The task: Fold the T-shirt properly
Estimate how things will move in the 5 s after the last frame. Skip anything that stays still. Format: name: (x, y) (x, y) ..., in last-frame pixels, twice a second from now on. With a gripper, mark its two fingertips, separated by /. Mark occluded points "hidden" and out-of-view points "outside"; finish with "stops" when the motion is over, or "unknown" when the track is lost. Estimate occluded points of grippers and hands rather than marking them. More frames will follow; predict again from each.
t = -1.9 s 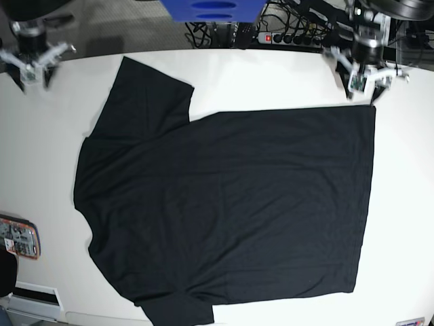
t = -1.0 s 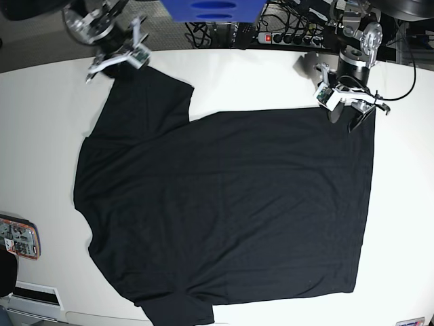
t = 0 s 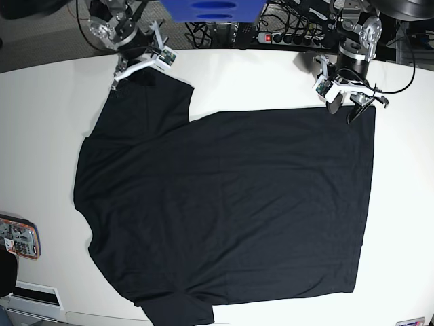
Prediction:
robot's left gripper: (345, 128)/(330, 118) (346, 129)/(331, 119) (346, 128)/(331, 118) (346, 127)/(331, 117) (346, 127)/(331, 117) (364, 96)/(356, 83) (358, 114)/(352, 101) (364, 126)/(357, 113) (351, 121)/(351, 121) (349, 129)/(349, 128) (360, 141)/(360, 141)
robot's right gripper: (147, 73)/(136, 88) (114, 82)/(104, 97) (110, 85)/(100, 99) (112, 98)/(104, 112) (108, 100)/(108, 101) (106, 95)/(106, 95) (107, 91)/(107, 92) (108, 84)/(107, 85) (108, 83)/(107, 84) (96, 87)/(95, 87) (84, 114)/(84, 115)

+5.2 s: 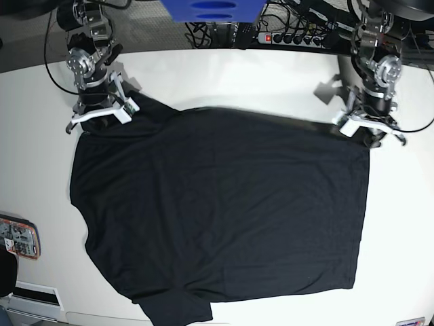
black T-shirt: (213, 202) (213, 214) (215, 227) (216, 232) stops
robot's left gripper: (366, 151)/(366, 151) (373, 175)/(373, 175) (373, 198)/(372, 197) (375, 203)/(374, 202) (360, 211)/(360, 210) (357, 214)/(357, 214) (364, 217)/(363, 216) (370, 214)/(370, 214) (367, 212)/(367, 211) (370, 212)/(370, 211) (367, 217)/(359, 208)
robot's right gripper: (84, 130)/(83, 131) (83, 163)/(82, 164) (74, 211)/(73, 211) (88, 208)/(88, 209) (105, 214)/(104, 215) (119, 224)/(118, 225) (110, 233)/(110, 233) (110, 236)/(110, 237) (117, 240)/(86, 259) (138, 212)/(114, 243) (144, 215)/(121, 248)

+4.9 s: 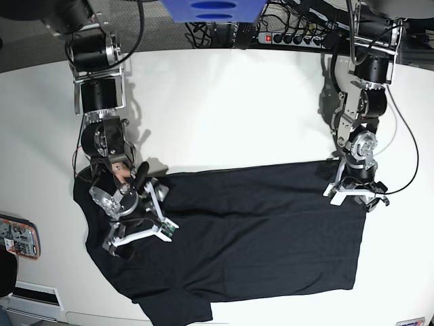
robot's right gripper: (142, 216)/(119, 248) (144, 204)/(122, 236) (143, 207)/(130, 223) (153, 209)/(141, 225) (154, 202)/(142, 217) (149, 207)/(144, 214) (147, 218)/(142, 225) (147, 212)/(146, 213) (178, 245)/(178, 245) (178, 234)/(164, 256) (132, 279)/(100, 288)

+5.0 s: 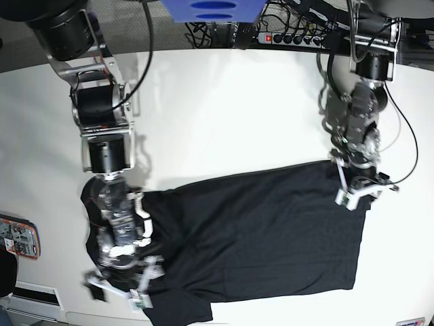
black T-shirt: (222, 236) (222, 236) (222, 236) (222, 236) (222, 236) (222, 236) (222, 236) (219, 229) (216, 213) (213, 198) (207, 181)
robot's left gripper: (369, 210)/(358, 204) (366, 201)/(353, 198) (357, 201)/(343, 203) (353, 187)/(340, 191) (357, 184)/(344, 188) (357, 190)/(344, 192) (358, 187)/(345, 189) (358, 171)/(345, 173) (360, 150)/(347, 152) (362, 131)/(349, 134) (361, 113)/(349, 115)
robot's right gripper: (132, 279)/(100, 288) (143, 243)/(112, 254) (144, 246)/(112, 254) (144, 239)/(113, 243) (147, 215)/(117, 218) (148, 213)/(118, 216) (148, 212)/(118, 215) (138, 188)/(109, 191) (141, 171)/(112, 175) (130, 152)/(100, 155) (116, 133)/(86, 134)

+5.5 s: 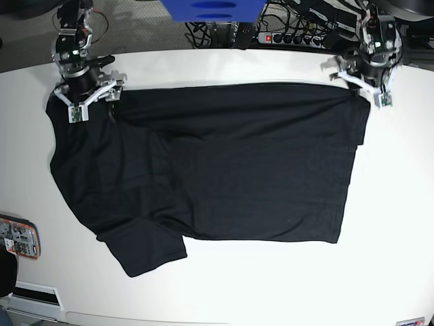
black T-shirt: (200, 165) (197, 159) (197, 159) (197, 158) (197, 157) (198, 153) (198, 149) stops
robot's left gripper: (371, 98)/(358, 101) (364, 94)/(351, 97) (361, 135)/(347, 138) (338, 132)/(324, 133) (356, 109)/(343, 111) (351, 98)/(338, 101) (350, 94)/(336, 96) (350, 91)/(337, 93) (350, 93)/(336, 95) (352, 112)/(337, 114) (350, 124)/(336, 126)
robot's right gripper: (106, 109)/(75, 111) (106, 97)/(74, 100) (107, 95)/(74, 98) (112, 95)/(79, 99) (112, 95)/(80, 99) (113, 89)/(80, 93) (113, 85)/(80, 89) (113, 80)/(81, 85) (113, 82)/(81, 86) (111, 104)/(78, 109) (108, 114)/(74, 118)

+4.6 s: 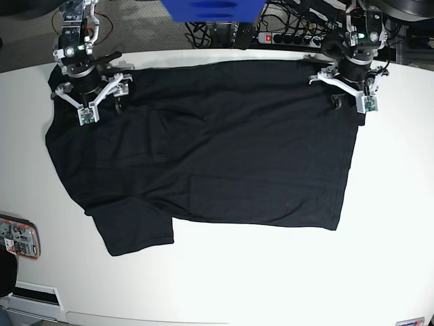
robot's left gripper: (352, 113)/(337, 115) (352, 136)/(337, 137) (366, 194)/(350, 196) (373, 226)/(360, 227) (358, 221)/(346, 222) (343, 216)/(337, 216) (338, 217)/(338, 217) (338, 217)/(337, 217) (343, 228)/(335, 228) (335, 221)/(326, 220) (340, 227)/(331, 225)
robot's right gripper: (111, 104)/(77, 109) (106, 125)/(71, 129) (87, 160)/(52, 166) (123, 182)/(87, 194) (129, 178)/(95, 191) (130, 178)/(95, 192) (128, 186)/(93, 199) (122, 191)/(90, 202) (125, 222)/(93, 233) (129, 228)/(96, 241) (132, 201)/(100, 214)

